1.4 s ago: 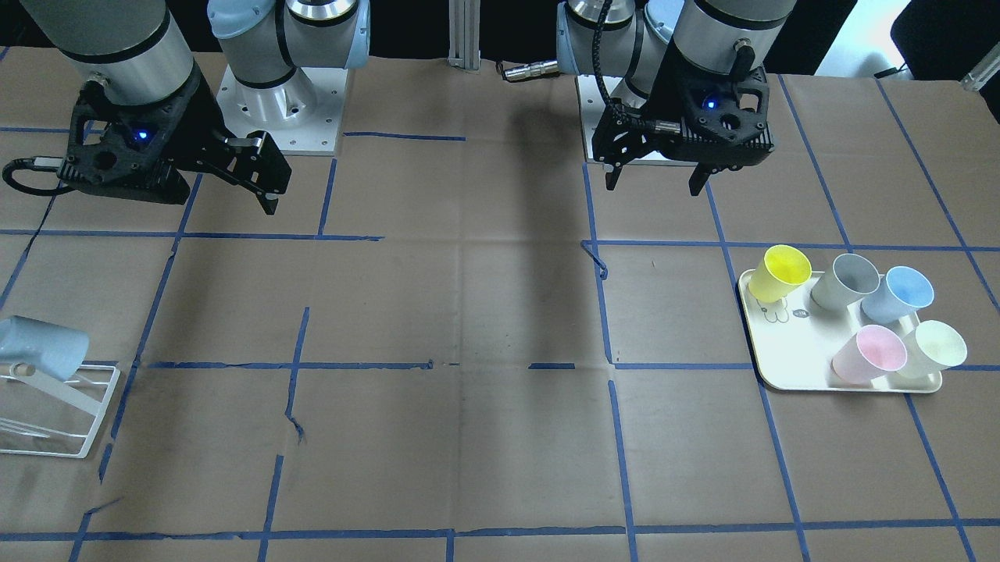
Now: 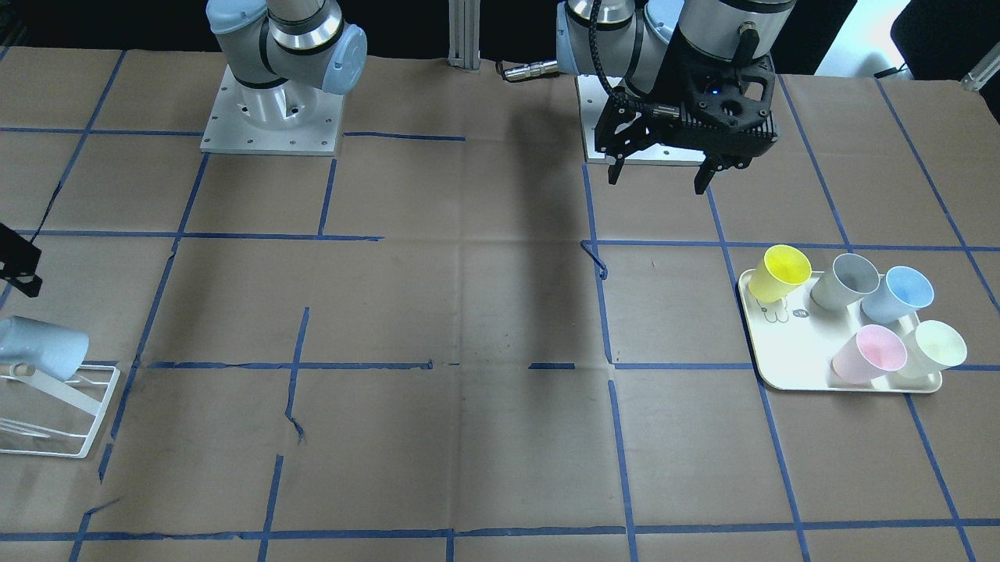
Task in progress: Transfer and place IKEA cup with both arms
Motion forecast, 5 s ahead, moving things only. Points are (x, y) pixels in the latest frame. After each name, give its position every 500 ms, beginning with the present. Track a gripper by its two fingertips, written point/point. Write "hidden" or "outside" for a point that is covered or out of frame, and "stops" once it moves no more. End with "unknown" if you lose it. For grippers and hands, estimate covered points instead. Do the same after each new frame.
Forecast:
light blue cup: (42, 347) (42, 347) (42, 347) (42, 347) (43, 348) (44, 349) (45, 351) (46, 352) (43, 351) (34, 344) (32, 302)
robot's right gripper: (34, 286)/outside outside (35, 326)/outside (51, 326)/outside (72, 323)/(3, 331) (70, 328)/(1, 335) (62, 335)/outside (55, 337)/outside (46, 337)/outside (32, 330)/outside (4, 307)/outside

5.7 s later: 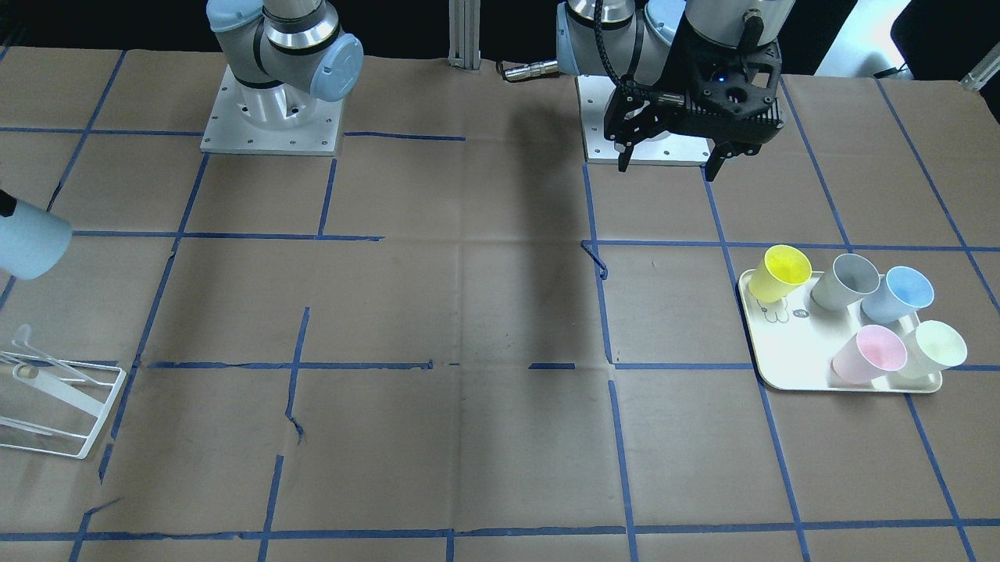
light blue cup: (28, 240) (194, 209) (360, 178) (416, 173) (453, 172) (490, 172) stops
robot's left gripper: (706, 177)/(627, 167) (758, 191)/(683, 166) (743, 178)/(692, 133) (696, 152)/(674, 100) (675, 169)/(674, 112) (604, 163)/(602, 104) (547, 148)/(537, 85) (541, 162)/(530, 98) (533, 161)/(520, 97) (523, 156)/(511, 104) (510, 129)/(509, 128)
robot's right gripper: (22, 207)/outside (189, 165)/(158, 192) (350, 150)/(339, 185) (447, 158)/(446, 190) (466, 158)/(464, 192) stops

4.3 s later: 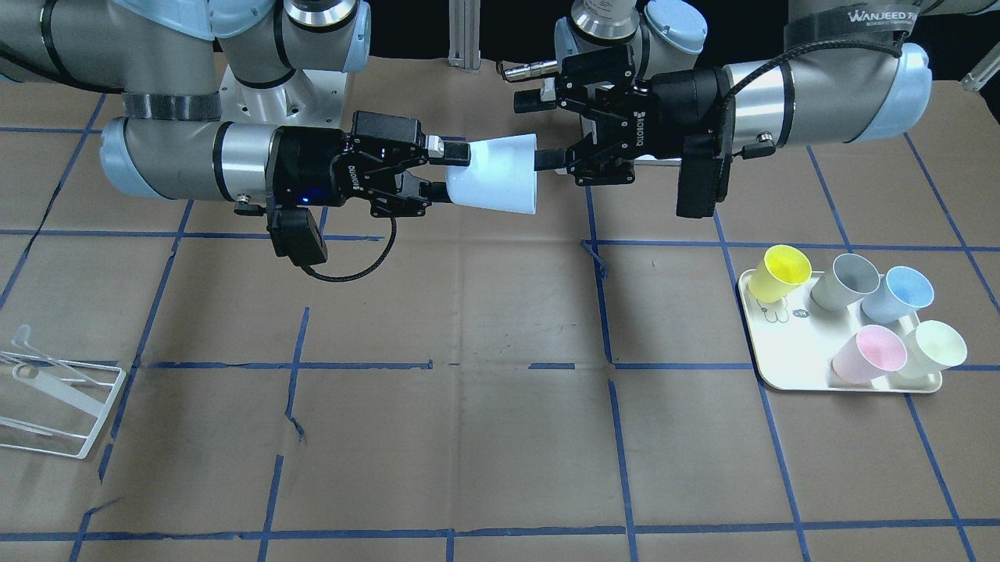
light blue cup: (491, 172) (494, 170) (497, 167) (505, 167) (546, 180) (657, 234) (767, 289) (802, 320) (800, 330) (793, 337) (793, 337)
robot's left gripper: (527, 159)/(515, 100) (511, 136)/(508, 124) (510, 130)/(509, 128) (516, 129)/(515, 127) (551, 148)/(550, 146) (656, 218)/(654, 217) (752, 266)/(750, 265) (788, 302)/(787, 302) (793, 314)/(791, 313) (786, 320)/(783, 319) (807, 325)/(771, 314)
robot's right gripper: (469, 161)/(467, 194) (469, 161)/(467, 194) (466, 158)/(464, 197) (448, 160)/(447, 207) (380, 194)/(367, 236) (351, 217)/(297, 245) (301, 233)/(219, 235) (281, 242)/(196, 238) (251, 247)/(169, 237) (252, 243)/(171, 232) (255, 243)/(175, 231)

